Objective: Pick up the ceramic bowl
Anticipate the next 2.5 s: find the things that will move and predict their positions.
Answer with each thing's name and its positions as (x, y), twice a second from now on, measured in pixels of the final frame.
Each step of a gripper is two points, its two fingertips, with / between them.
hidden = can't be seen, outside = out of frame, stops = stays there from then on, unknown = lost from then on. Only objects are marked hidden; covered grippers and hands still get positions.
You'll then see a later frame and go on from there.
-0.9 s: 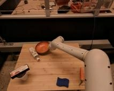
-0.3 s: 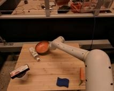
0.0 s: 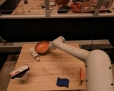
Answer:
orange ceramic bowl: (42, 47) (42, 47) (42, 46) (43, 45) (43, 45) (43, 44)
robot's right gripper: (50, 49)/(49, 48) (50, 48)/(49, 48) (50, 48)/(49, 47) (51, 47)/(50, 46) (51, 46)/(50, 45) (51, 45)/(50, 45)

